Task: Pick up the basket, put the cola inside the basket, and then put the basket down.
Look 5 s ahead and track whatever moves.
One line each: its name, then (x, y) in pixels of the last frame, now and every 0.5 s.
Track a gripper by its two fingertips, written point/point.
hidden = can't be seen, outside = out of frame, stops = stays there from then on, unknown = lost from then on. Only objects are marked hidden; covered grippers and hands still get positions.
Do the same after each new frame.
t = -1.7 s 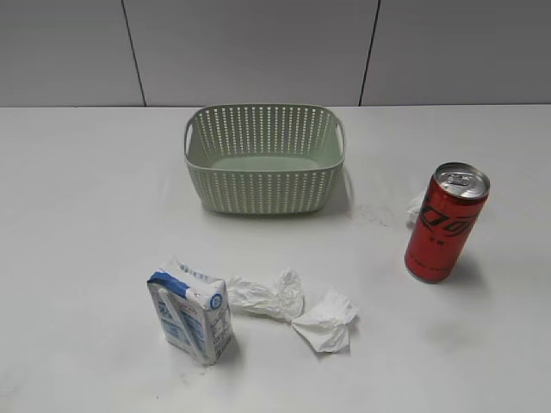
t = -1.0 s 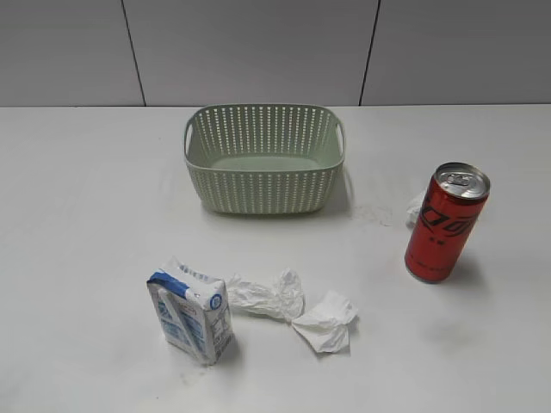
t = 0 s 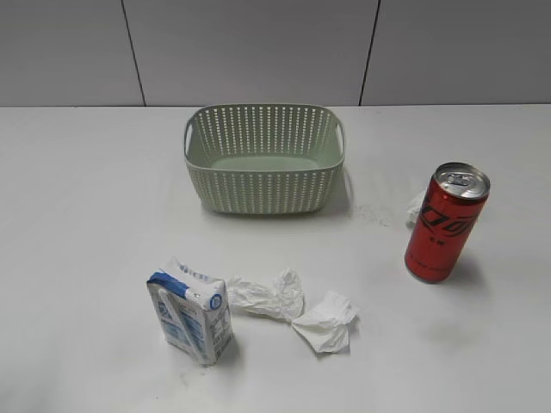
green plastic basket: (264, 158) (264, 158) (264, 158) (264, 158) (259, 155) (255, 172) (264, 161) (273, 136) (269, 117) (261, 138) (266, 157)
robot's left gripper: outside outside/(8, 10) (103, 41)/(153, 40) (165, 131)/(207, 130) (181, 163)/(215, 162) (189, 177)/(204, 175) (192, 152)/(192, 152) (209, 128)/(209, 128) (173, 120)/(173, 120) (169, 120)/(169, 120) (181, 154)/(181, 154)

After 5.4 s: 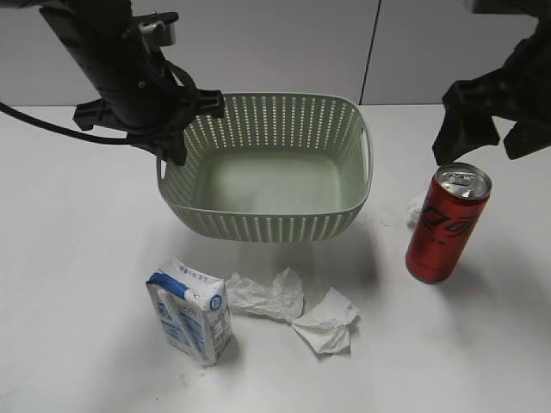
green plastic basket: (265, 167) (265, 168) (267, 166) (271, 159) (271, 160) (263, 169) (255, 178) (247, 192) (255, 194) (267, 156) (271, 166)
red cola can: (447, 222) (447, 222) (452, 223) (467, 183) (449, 90) (376, 119) (303, 148) (292, 168) (300, 170) (306, 133) (309, 144)
robot's left gripper: (183, 160)/(183, 160) (183, 163)/(183, 163) (183, 163)/(183, 163) (189, 154)/(189, 154) (190, 156)/(190, 156) (189, 172)/(189, 172) (173, 179)/(173, 179) (165, 190)/(165, 190) (177, 186)/(177, 186) (197, 151)/(197, 151) (199, 160)/(212, 159)
robot's right gripper: (445, 157)/(508, 152) (421, 190)/(480, 186) (423, 212)/(471, 208) (444, 185)/(494, 177) (392, 22)/(445, 9) (294, 126)/(331, 105) (273, 144)/(307, 122) (257, 116)/(300, 92) outside outside outside

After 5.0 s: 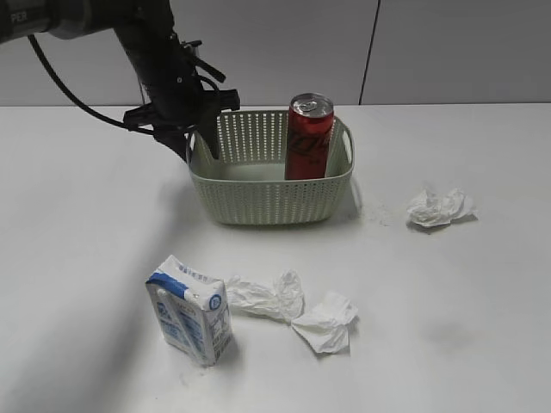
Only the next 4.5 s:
robot's left gripper: (197, 161)/(216, 158) (174, 135)/(221, 128) (75, 35)/(131, 30) outside outside outside stops

